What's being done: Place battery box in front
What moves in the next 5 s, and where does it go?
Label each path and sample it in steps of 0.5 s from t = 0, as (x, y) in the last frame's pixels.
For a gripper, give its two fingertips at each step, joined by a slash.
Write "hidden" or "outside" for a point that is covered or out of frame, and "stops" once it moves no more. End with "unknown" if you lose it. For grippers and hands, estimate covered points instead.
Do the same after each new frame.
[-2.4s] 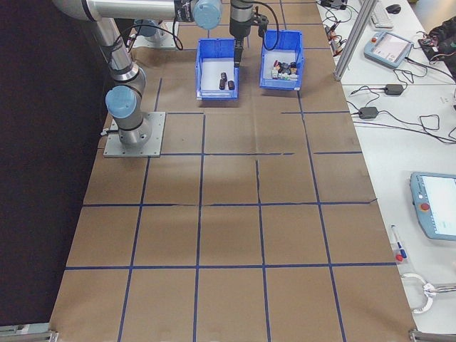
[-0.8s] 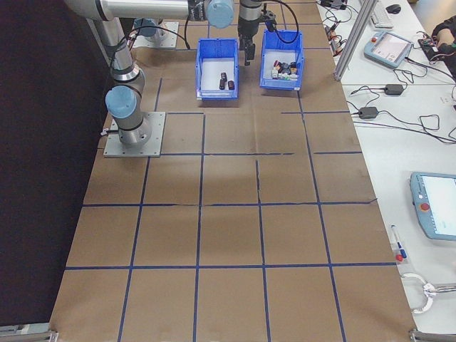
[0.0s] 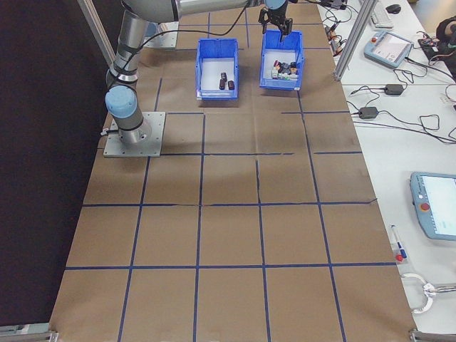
blue bin with dark batteries: (217, 69) (217, 69) (217, 69) (217, 69) (217, 69) (217, 69) (217, 69) (217, 69) (218, 68) (223, 62) (247, 46)
blue bin with colourful push buttons: (281, 61) (281, 61) (281, 61) (283, 61) (288, 62) (293, 63) (297, 67) (289, 90) (279, 111) (261, 120) (259, 121)
robot's left gripper: outside (206, 7)/(215, 13) (193, 19)/(208, 21) (186, 28)/(203, 30) (185, 38)/(202, 39) (186, 47)/(203, 48) (189, 51)/(206, 51) (192, 60)/(200, 60) (200, 62)/(200, 62) (211, 51)/(211, 51) (231, 36)/(231, 36)
robot's right gripper: (265, 34)/(281, 42) (259, 32)/(276, 36) (252, 41)/(268, 44) (254, 50)/(267, 51) (262, 52)/(262, 52) (269, 50)/(269, 50) (279, 57)/(279, 57) (276, 80)/(276, 80) (254, 99)/(254, 99) (236, 109)/(236, 109) (233, 111)/(233, 111)

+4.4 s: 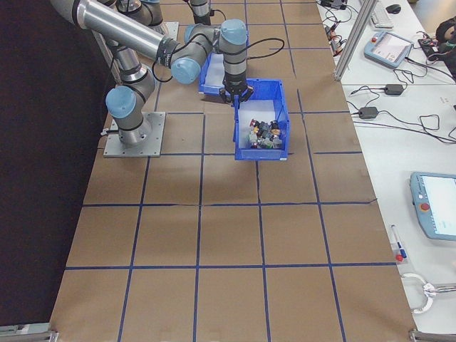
blue bin with dark batteries: (220, 64) (244, 48) (264, 41) (277, 52) (287, 63) (283, 68) stops
blue bin with colourful push buttons: (261, 120) (259, 121) (256, 122) (254, 123) (251, 124) (245, 123) (237, 112) (229, 102) (223, 92) (222, 83) (220, 77)
robot's left gripper: (210, 53)/(210, 53) (229, 38)/(229, 38) (253, 33)/(253, 33) (264, 47)/(264, 47) (261, 56)/(275, 53) (257, 55)/(274, 51) (247, 37)/(265, 37) (239, 8)/(252, 14) outside/(247, 2) outside outside
robot's right gripper: (237, 109)/(237, 109) (233, 111)/(233, 111) (233, 111)/(233, 111) (231, 112)/(231, 112) (229, 113)/(229, 113) (223, 112)/(223, 112) (215, 104)/(215, 104) (209, 91)/(209, 91) (201, 80)/(201, 80) (199, 73)/(199, 73) (202, 70)/(202, 70)

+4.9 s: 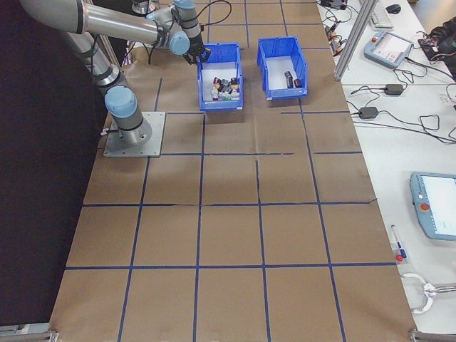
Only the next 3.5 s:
robot's right gripper: (201, 70)/(201, 70) (201, 70)/(201, 70) (193, 66)/(208, 65) (193, 66)/(210, 65) (198, 59)/(216, 58) (215, 57)/(231, 63) (228, 59)/(234, 73) (241, 55)/(241, 70)

